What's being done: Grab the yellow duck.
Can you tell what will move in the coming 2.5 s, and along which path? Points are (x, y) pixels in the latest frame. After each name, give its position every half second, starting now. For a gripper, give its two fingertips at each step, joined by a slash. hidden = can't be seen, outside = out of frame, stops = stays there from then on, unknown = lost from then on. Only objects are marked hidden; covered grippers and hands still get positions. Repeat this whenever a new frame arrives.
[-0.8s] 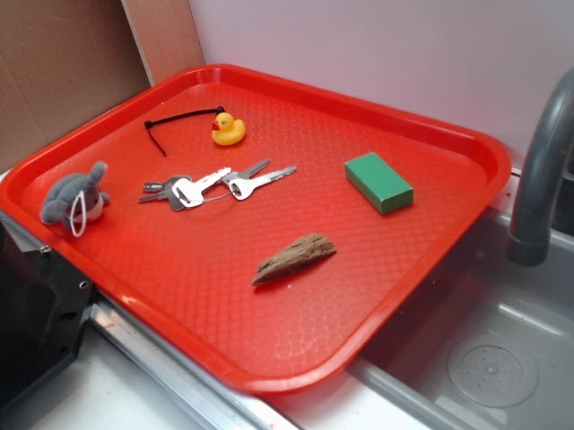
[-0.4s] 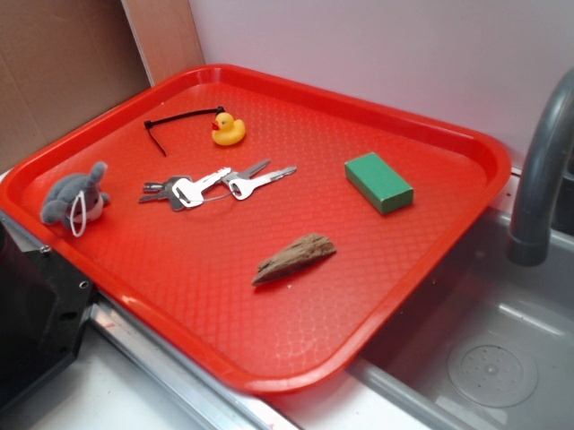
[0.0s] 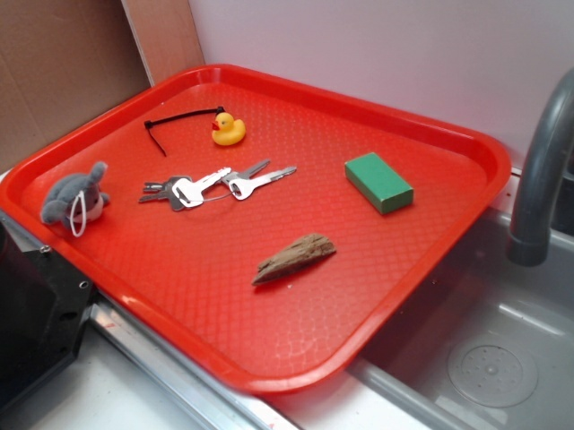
yellow rubber duck: (229, 131) (229, 131) (229, 131) (228, 131) (215, 127) (203, 102)
robot's right gripper: outside outside (216, 11)/(262, 34) (206, 86)/(246, 111) (210, 118)/(241, 137) (202, 75)/(230, 87)

